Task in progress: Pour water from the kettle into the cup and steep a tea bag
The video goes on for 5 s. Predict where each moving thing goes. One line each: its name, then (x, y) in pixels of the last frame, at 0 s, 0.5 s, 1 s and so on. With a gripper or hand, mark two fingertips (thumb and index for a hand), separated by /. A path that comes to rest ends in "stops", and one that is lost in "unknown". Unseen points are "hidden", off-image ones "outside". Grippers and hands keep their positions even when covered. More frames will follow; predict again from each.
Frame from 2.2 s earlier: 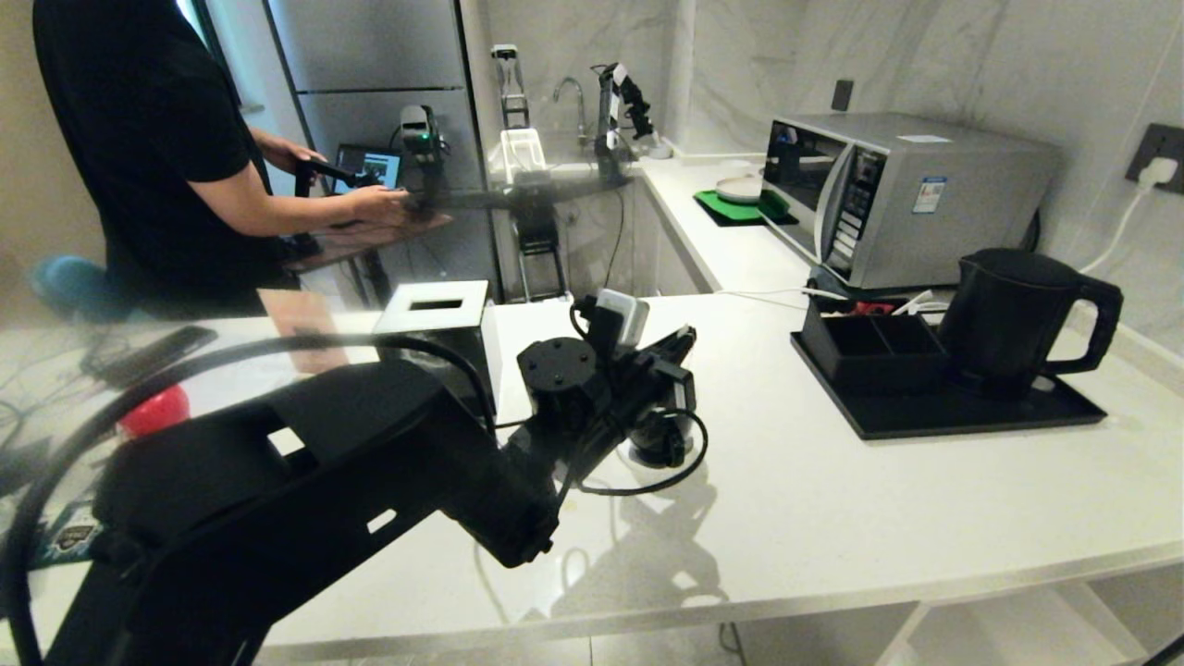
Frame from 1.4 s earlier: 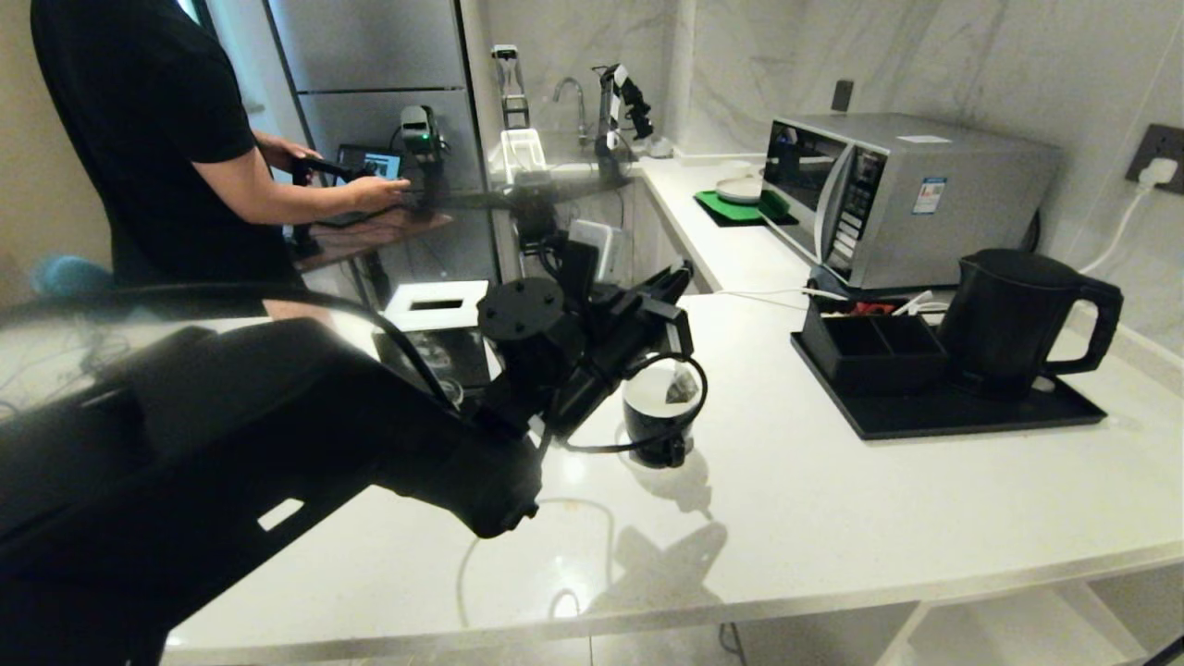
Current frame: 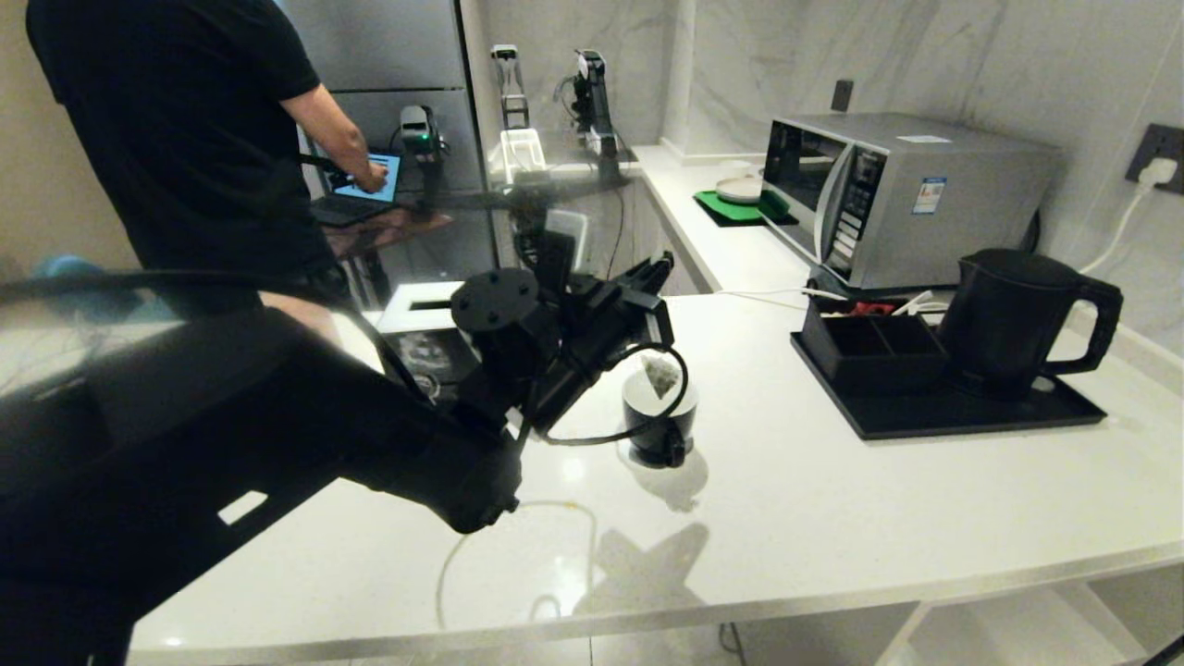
tea bag: (660, 377) (665, 393) (662, 401) hidden hidden hidden hidden (664, 401) (658, 393) (657, 408) (657, 431)
human hand on the right: (383, 170)/(381, 187) (380, 178)/(382, 192) (376, 187)/(386, 197) (380, 191)/(391, 200) stops
robot's left gripper: (665, 257)/(667, 257) (662, 279)/(664, 279) (662, 302)/(664, 303) (667, 332)/(669, 332) (665, 356)/(667, 356) (668, 351)/(670, 351) (666, 309)/(669, 310) (664, 270)/(666, 270) (658, 260)/(661, 260) (657, 272)/(660, 272) (662, 305)/(664, 306)

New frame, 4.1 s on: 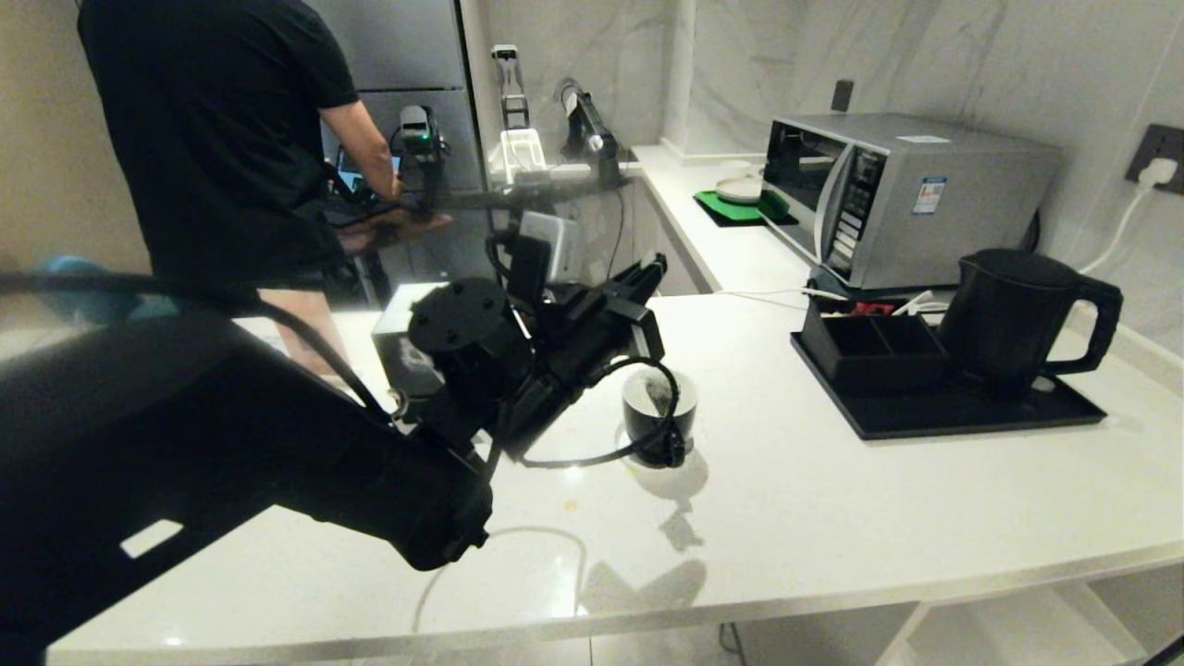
tea bag: (657, 390) (657, 414) (657, 437) (656, 429) (646, 403) (638, 390) (644, 396) hidden hidden (646, 402) (625, 379)
human hand on the right: (387, 191)/(398, 200) (388, 192)/(399, 202) (388, 194)/(399, 203) (388, 194)/(401, 204) (388, 181)/(395, 192) (386, 160)/(391, 174) (385, 140)/(393, 155) (382, 127)/(393, 141) (377, 119)/(390, 128) stops
robot's left gripper: (657, 260)/(659, 261) (659, 281)/(661, 281) (661, 314)/(663, 314) (665, 305)/(667, 306) (661, 274)/(663, 275) (648, 277)/(650, 278) (649, 295)/(650, 295) (650, 324)/(652, 324) (653, 341)/(655, 341) (646, 308)/(648, 308) (626, 262)/(628, 262)

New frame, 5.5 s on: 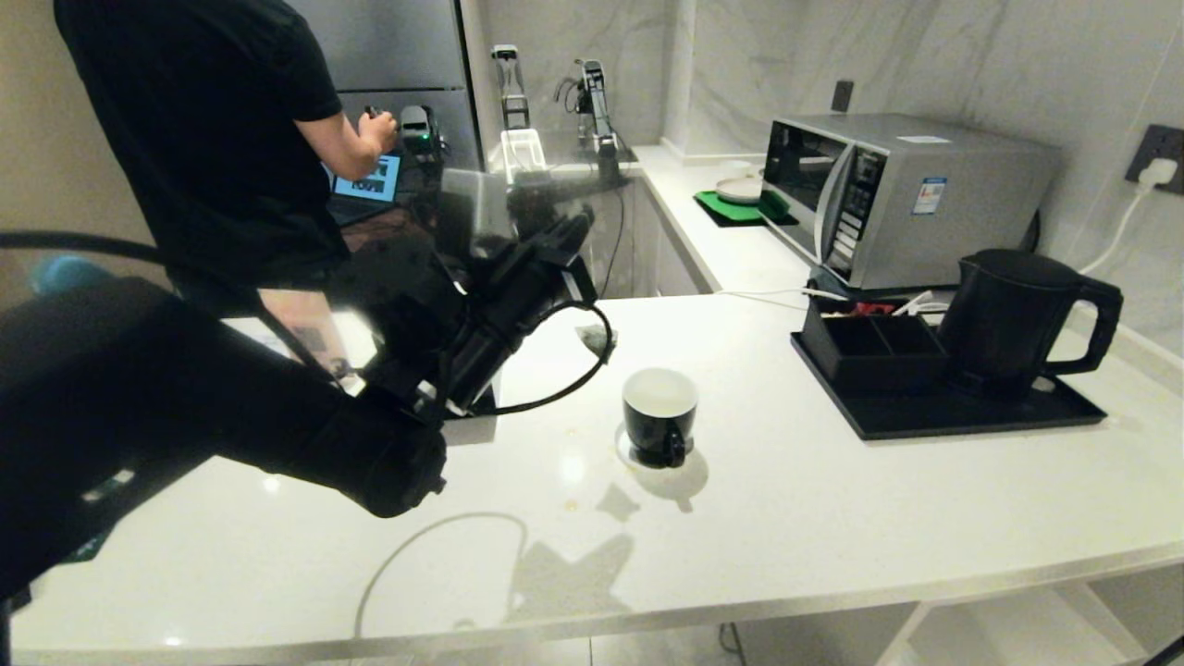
tea bag: (594, 339) (546, 321) (504, 305) (468, 291) (431, 280) (420, 279) (418, 279) (448, 280) (450, 282) (444, 282) (438, 283)
robot's left gripper: (585, 213)/(587, 213) (536, 195)/(538, 195) (497, 188)/(499, 188) (448, 172)/(450, 172) (406, 155)/(408, 154) (393, 160)/(396, 160) (407, 173)/(409, 173) (419, 174)/(420, 174) (424, 174)/(426, 174) (435, 197)/(437, 196) (439, 207)/(441, 207)

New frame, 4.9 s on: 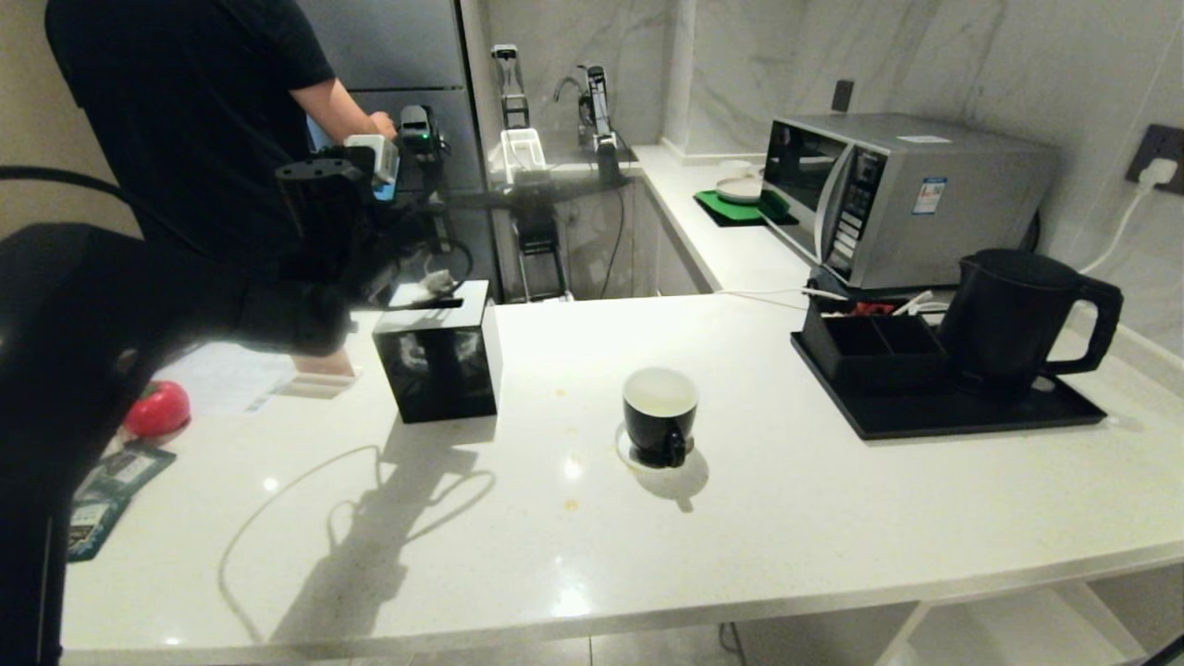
robot's left gripper: (439, 207)/(441, 207) (438, 200)/(440, 199) (437, 191)/(439, 191) (435, 188)/(437, 187) (427, 204)/(429, 203) (404, 204)/(406, 204) (396, 207)/(397, 206) (395, 192)/(397, 192) (398, 196)/(400, 196) (400, 190)/(402, 190) (400, 186)/(402, 186)

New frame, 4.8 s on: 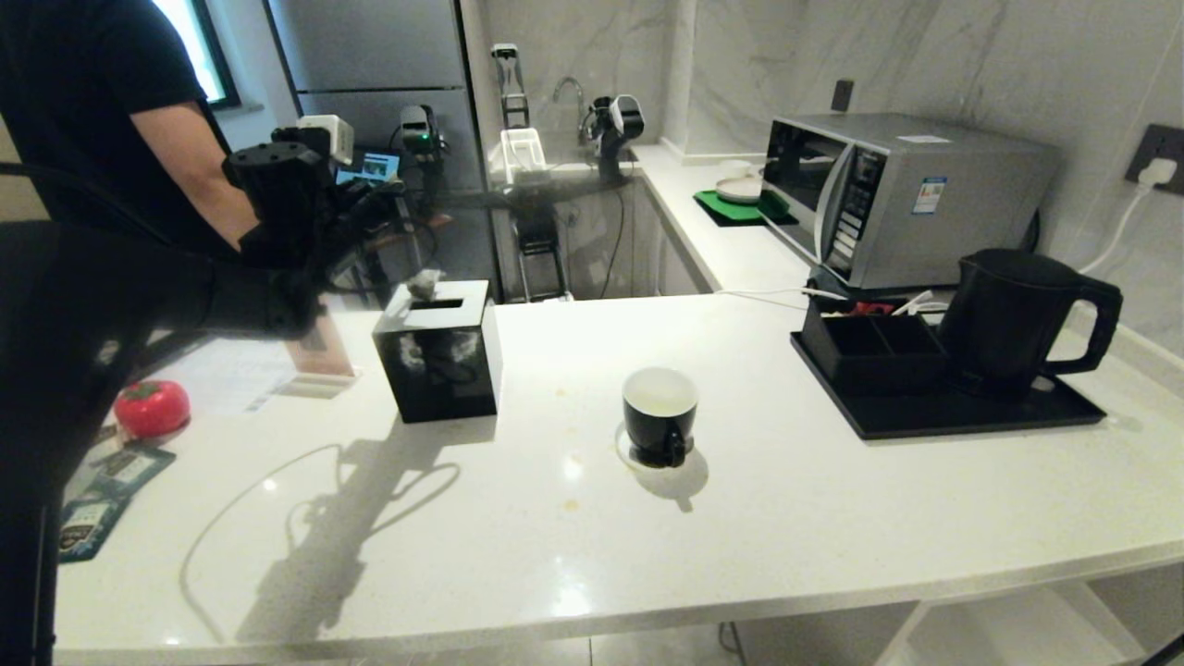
human hand on the right: outside outside outside outside outside outside outside outside (313, 140)/(337, 144) (345, 136)/(365, 142) (374, 143)/(394, 156)
robot's left gripper: (400, 187)/(402, 186) (400, 184)/(402, 184) (401, 181)/(403, 181) (410, 186)/(412, 186) (420, 192)/(422, 192) (411, 180)/(413, 180) (409, 204)/(411, 203) (408, 203)/(410, 203) (410, 216)/(412, 216) (416, 226)/(417, 226) (418, 231)/(420, 231)

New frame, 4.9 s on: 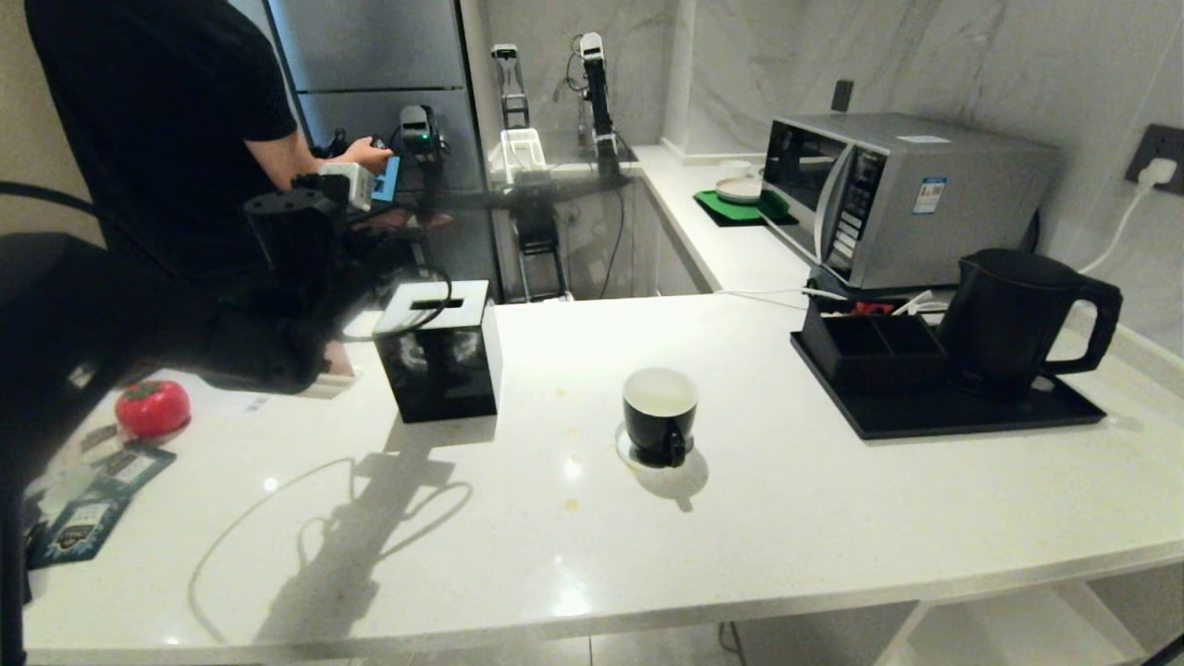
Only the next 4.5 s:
human hand on the right: (370, 141)/(390, 152) (386, 149)/(404, 167) (398, 156)/(414, 177) (401, 149)/(417, 169) (401, 140)/(420, 159) (402, 137)/(423, 157) (406, 137)/(426, 155) (406, 136)/(426, 153) (401, 133)/(422, 149) (396, 129)/(418, 146)
robot's left gripper: (418, 230)/(420, 230) (421, 234)/(425, 233) (401, 234)/(446, 232) (382, 221)/(446, 217) (380, 214)/(427, 211) (387, 208)/(389, 208) (339, 194)/(341, 194) (302, 230)/(304, 230) (246, 314)/(248, 314) (188, 423)/(191, 423)

